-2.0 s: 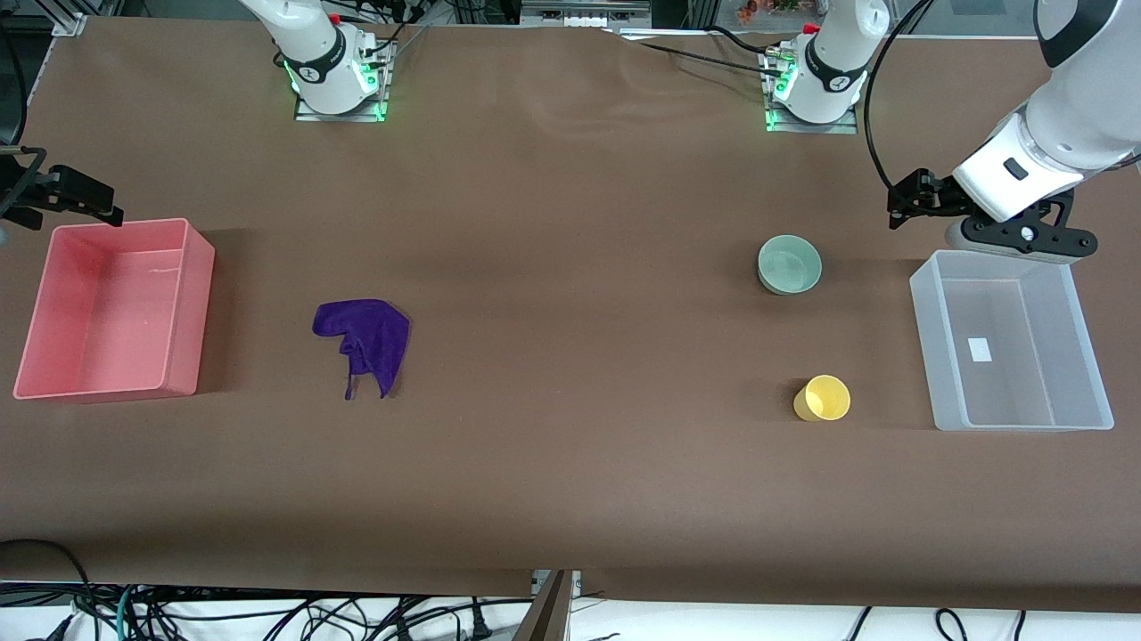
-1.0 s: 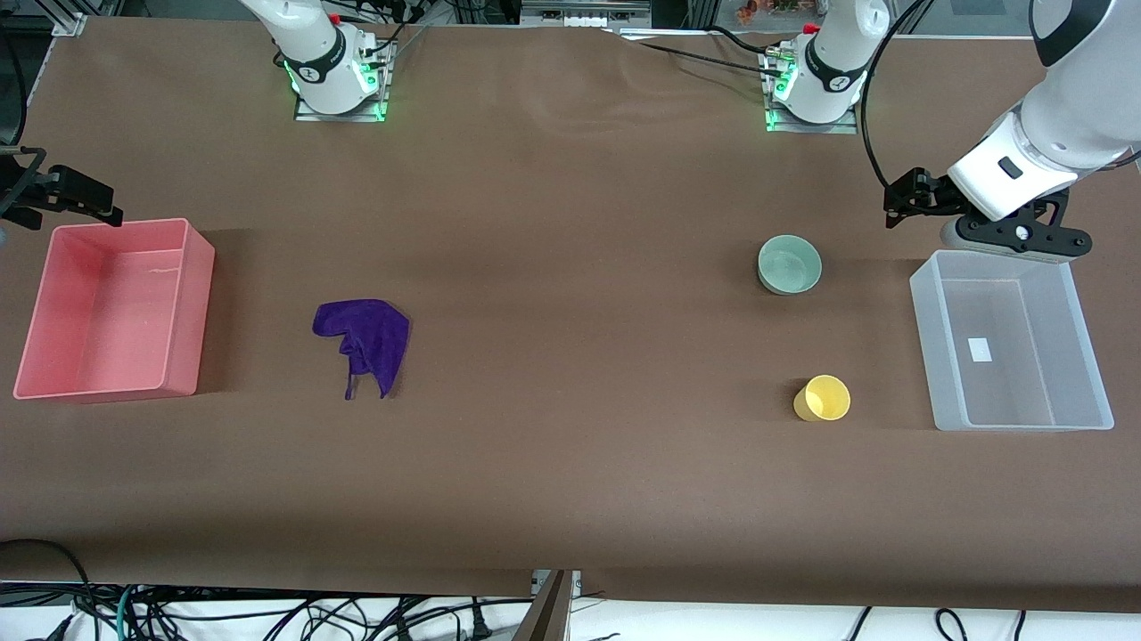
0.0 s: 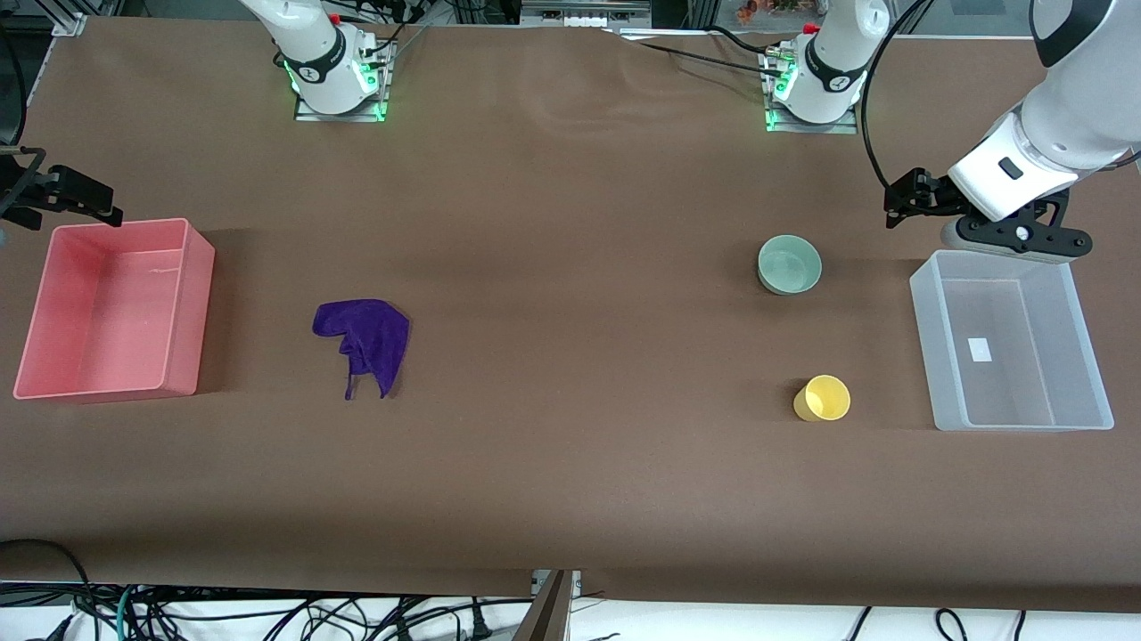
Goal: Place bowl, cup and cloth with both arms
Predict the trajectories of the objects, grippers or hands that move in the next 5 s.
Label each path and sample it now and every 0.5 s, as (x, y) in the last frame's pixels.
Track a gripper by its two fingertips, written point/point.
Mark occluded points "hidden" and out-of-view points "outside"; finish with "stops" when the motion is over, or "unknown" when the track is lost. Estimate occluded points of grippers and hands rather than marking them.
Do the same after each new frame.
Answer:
purple cloth: (365, 342) (365, 342) (365, 342) (365, 342) (365, 342) (365, 342) (363, 341) (317, 325) (211, 294) (137, 278) (135, 278)
green bowl: (788, 265) (788, 265) (788, 265) (788, 265) (788, 265) (788, 265) (787, 268) (817, 270) (900, 286) (972, 325) (990, 342)
robot's left gripper: (890, 222)/(959, 232) (888, 222)/(957, 233) (881, 221)/(947, 232) (840, 246)/(895, 266) (802, 274)/(844, 298) (789, 271)/(824, 296) (799, 282)/(808, 289) (821, 289)/(822, 290) (986, 303)/(988, 304) (1037, 343)/(1038, 344) (1013, 360)/(1027, 368)
robot's right gripper: (41, 222)/(116, 220) (42, 223)/(117, 220) (90, 241)/(159, 236) (191, 292)/(247, 288) (284, 314)/(332, 321) (324, 332)/(367, 343) (349, 336)/(374, 342) (331, 331)/(337, 333) (126, 275)/(134, 274) (80, 268)/(87, 266) (133, 278)/(139, 277)

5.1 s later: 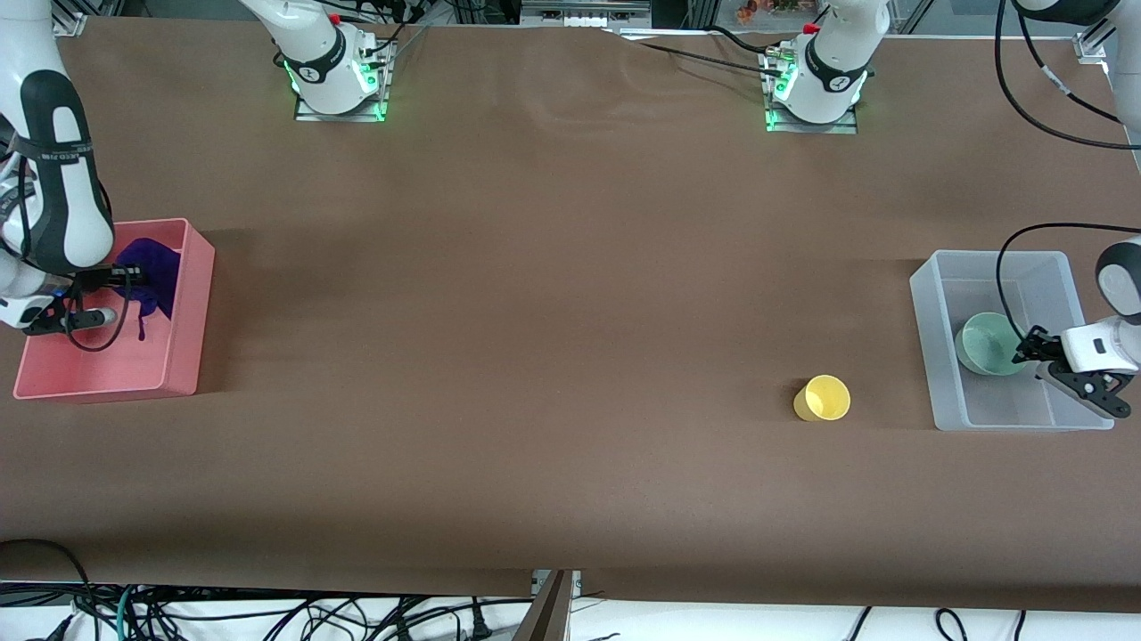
yellow cup: (822, 399) (822, 399) (822, 399) (822, 399) (825, 397) (845, 389) (887, 373) (935, 358) (983, 343) (1002, 337) (1000, 339)
robot's left gripper: (1017, 358)/(1037, 372) (1018, 350)/(1073, 384) (873, 391)/(927, 410) (826, 411)/(874, 424) (825, 396)/(853, 406) (849, 404)/(851, 405) (951, 350)/(953, 351) (1043, 320)/(1045, 321) (1025, 340)/(1027, 341) (1017, 344)/(1027, 349) (1010, 320)/(1059, 345)
robot's right gripper: (139, 281)/(145, 280) (101, 294)/(133, 289) (35, 282)/(98, 266) (69, 252)/(137, 243) (55, 236)/(125, 234) (30, 227)/(108, 226) (40, 229)/(119, 227) stops

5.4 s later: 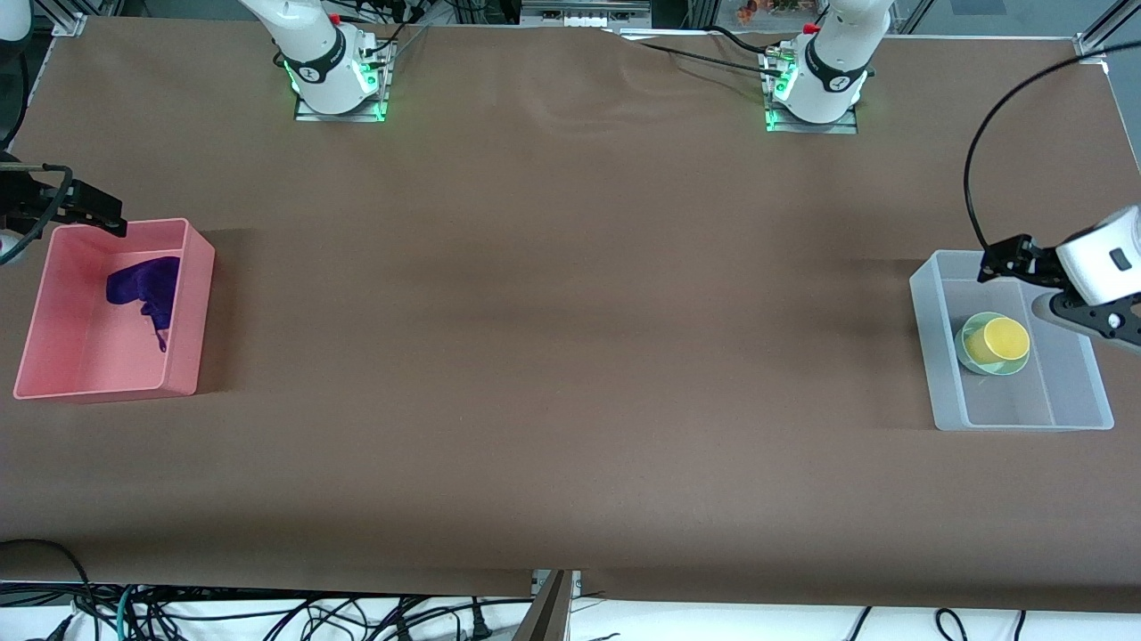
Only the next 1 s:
robot's left gripper: (982, 276)/(1047, 300) (973, 231)/(1045, 248) (926, 217)/(996, 226)

